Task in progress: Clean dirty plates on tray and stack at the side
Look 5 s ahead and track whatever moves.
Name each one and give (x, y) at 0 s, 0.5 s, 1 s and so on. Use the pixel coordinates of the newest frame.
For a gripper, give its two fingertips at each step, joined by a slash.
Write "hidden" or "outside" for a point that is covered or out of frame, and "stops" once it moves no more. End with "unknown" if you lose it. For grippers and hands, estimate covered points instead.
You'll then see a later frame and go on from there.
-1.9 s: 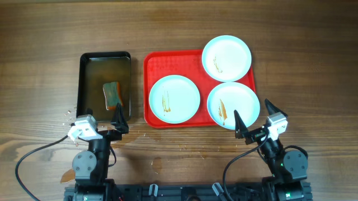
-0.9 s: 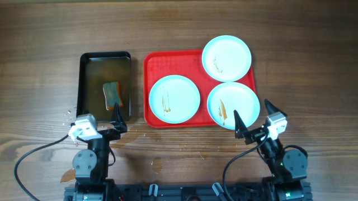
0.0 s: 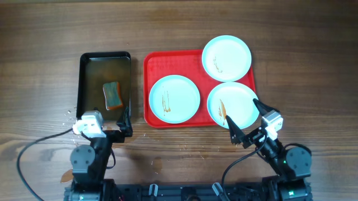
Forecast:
light blue plate: (175, 99) (175, 99) (175, 99) (174, 97) (172, 94) (172, 93) (173, 90) (172, 91) (172, 91) (171, 88) (171, 95)
green and orange sponge: (113, 95) (113, 95) (113, 95) (113, 95) (113, 95) (115, 94) (120, 74) (151, 83) (169, 89) (173, 85) (162, 95)
robot's left gripper: (98, 108)/(125, 107) (90, 97)/(121, 90) (103, 92)/(125, 86) (97, 84)/(122, 76) (104, 95)/(119, 89) (116, 93)/(116, 93) (112, 72)/(112, 72) (170, 82)/(170, 82) (166, 96)/(166, 96) (176, 83)/(176, 83) (161, 94)/(161, 94)
robot's right gripper: (227, 115)/(253, 99) (211, 75)/(231, 68) (189, 79)/(207, 78) (196, 93)/(196, 93) (195, 93)/(196, 93) stops

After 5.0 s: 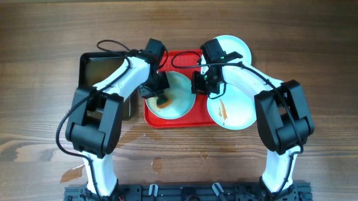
light blue plate: (171, 95) (169, 87) (170, 87) (173, 85) (187, 71) (200, 58) (215, 58) (255, 71) (301, 86) stops
light blue plate: (233, 106) (233, 106) (233, 106) (233, 106) (233, 106) (233, 106) (233, 106) (233, 106) (233, 106) (233, 105) (177, 100)
green and orange sponge: (162, 95) (159, 84) (145, 82) (131, 81) (118, 81) (105, 82) stops
robot's left gripper: (161, 94)/(161, 94) (153, 85)/(153, 85) (166, 83)/(166, 83) (124, 77)/(124, 77) (102, 77)/(102, 77) stops
robot's right gripper: (194, 91)/(194, 91) (193, 91)/(193, 91) (194, 90)/(194, 90) (193, 87)/(193, 87) (213, 67)/(213, 67) (216, 59)/(216, 59) (213, 62)/(213, 62) (324, 89)/(324, 89) (265, 84)/(274, 90) (256, 113)/(256, 113) (202, 105)/(203, 105)

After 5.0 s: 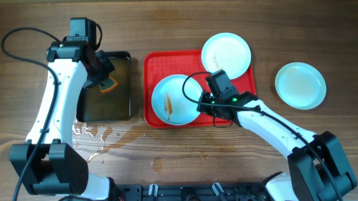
light blue plate: (177, 100) (172, 96) (172, 93) (172, 91) (172, 90) (174, 89) (175, 88) (171, 98) (171, 90) (170, 87) (168, 84)
green and orange sponge: (105, 80) (122, 76) (151, 84) (161, 90) (164, 90) (176, 91) (181, 84) (162, 97) (159, 94) (151, 85) (140, 74)
robot's left gripper: (102, 75)/(102, 75) (107, 74)/(107, 74) (162, 80)/(162, 80) (171, 92)/(171, 92) (162, 103)/(162, 103) (157, 86)/(157, 86) (183, 80)/(183, 80) (169, 103)/(169, 103) (160, 90)/(160, 90) (174, 93)/(174, 93) (139, 68)/(139, 68)
robot's right gripper: (202, 105)/(203, 105) (189, 92)/(200, 94) (196, 94)/(196, 94) (197, 94)/(197, 95) (196, 95)/(196, 95) (196, 94)/(196, 94) (197, 93)/(198, 93) (194, 96)/(194, 96) (195, 93)/(196, 93) (197, 94)/(197, 94) (193, 86)/(193, 86)

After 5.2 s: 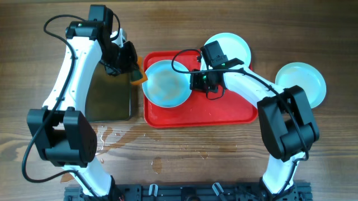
light blue plate: (167, 84) (169, 86) (173, 87) (175, 87) (185, 76) (196, 67) (203, 68) (207, 69) (197, 79) (186, 89) (238, 61)
robot's right gripper: (191, 86)/(191, 86) (211, 75)/(212, 75) (192, 87)/(202, 85) (197, 90)/(198, 90) (207, 79)/(207, 79) (223, 64)/(224, 64) (225, 67)/(225, 67) (230, 62)/(230, 62) (219, 57)/(220, 57) (206, 76)/(206, 76) (265, 61)/(265, 61)

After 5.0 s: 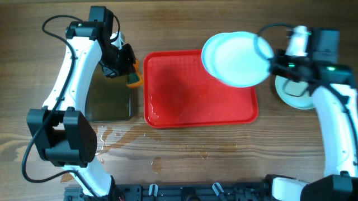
light blue plate: (242, 59) (317, 70) (301, 85) stops
light blue plate: (226, 56) (226, 56) (226, 56) (226, 56) (218, 71) (205, 92) (200, 91) (192, 88) (191, 91) (191, 85) (191, 87)
green and orange sponge: (134, 74) (134, 74) (134, 74) (134, 74) (134, 73) (134, 73) (134, 73) (171, 71) (180, 88) (190, 85) (189, 88)
robot's left gripper: (134, 71)/(134, 71) (134, 71)/(134, 71) (134, 71)/(134, 71) (134, 71)/(134, 71) (134, 70)/(134, 70) (134, 70)/(134, 70) (134, 70)/(135, 70) (172, 67)/(172, 67) (184, 89)/(184, 89) (189, 83)/(189, 83) (191, 97)/(191, 97)
robot's right gripper: (272, 61)/(272, 61) (344, 89)/(344, 89) (322, 87)/(333, 103) (249, 57)/(264, 65) (239, 81)/(239, 81) (217, 92)/(233, 93) (220, 82)/(221, 82) (215, 95)/(215, 95) stops

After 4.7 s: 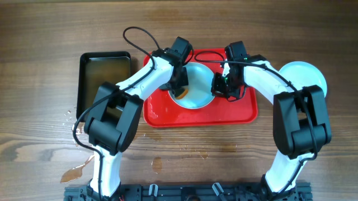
light blue plate: (192, 85) (191, 88) (189, 90) (189, 89) (199, 78) (217, 61) (216, 57) (229, 63) (308, 75) (302, 83) (301, 85)
green and orange sponge: (180, 87) (195, 89) (187, 92) (170, 87) (146, 72) (146, 72) (146, 72) (146, 72) (146, 72) (141, 73) (116, 80)
robot's left gripper: (176, 86)/(176, 86) (197, 86)/(197, 86) (171, 95)/(171, 95) (168, 78)/(168, 78) (147, 70)/(147, 70) (147, 70)/(147, 70) (147, 70)/(147, 70) (147, 70)/(147, 70) (147, 70)/(147, 70) (146, 70)/(146, 70) (100, 70)/(100, 70)
robot's right gripper: (214, 94)/(214, 94) (214, 94)/(214, 94) (212, 96)/(212, 96) (210, 94)/(210, 94) (235, 75)/(236, 75) (236, 66)/(236, 66) (231, 63)/(231, 63) (255, 66)/(255, 66) (328, 94)/(328, 94) (317, 88)/(328, 107) (270, 72)/(286, 86)

